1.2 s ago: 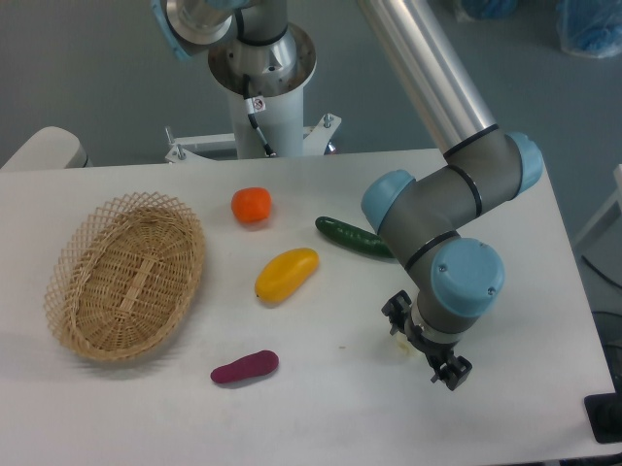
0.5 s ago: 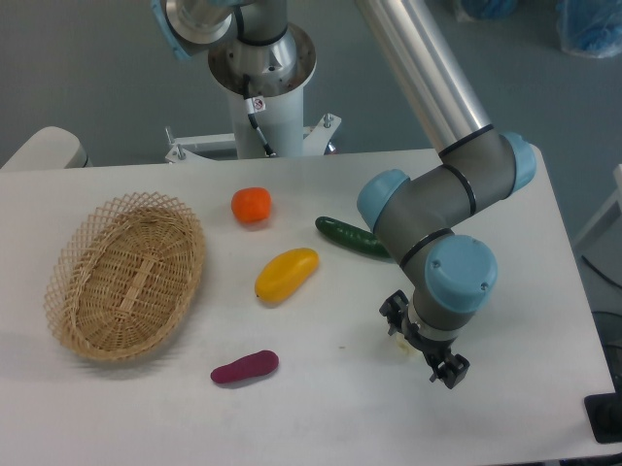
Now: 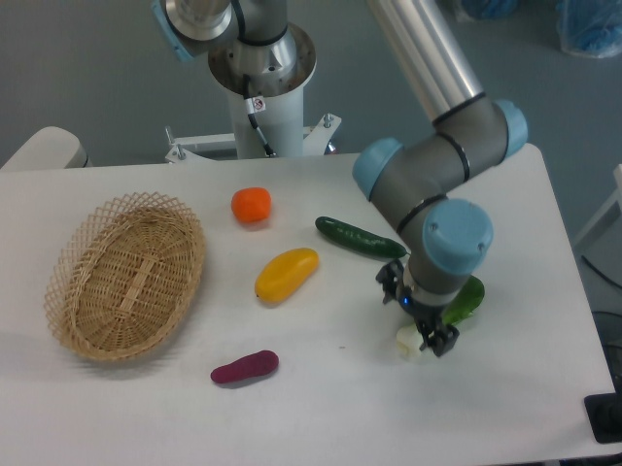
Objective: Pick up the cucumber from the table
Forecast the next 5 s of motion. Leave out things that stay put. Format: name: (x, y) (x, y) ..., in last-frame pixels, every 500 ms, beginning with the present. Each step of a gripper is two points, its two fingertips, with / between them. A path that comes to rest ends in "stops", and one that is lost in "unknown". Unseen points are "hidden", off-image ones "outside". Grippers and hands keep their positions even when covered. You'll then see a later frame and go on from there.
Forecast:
dark green cucumber: (360, 239) (360, 239) (360, 239) (360, 239) (360, 239) (361, 239) (369, 241) (382, 257) (400, 289) (411, 329) (419, 364)
gripper: (422, 347)/(388, 304) (421, 307)/(397, 261) (418, 293)/(400, 246) (405, 280)/(391, 233) (377, 263)/(367, 218) (368, 259)/(359, 215) (365, 247)/(362, 233) (384, 250)/(381, 241) (406, 290)/(401, 282) (421, 339)/(415, 330) (425, 367)/(417, 357)

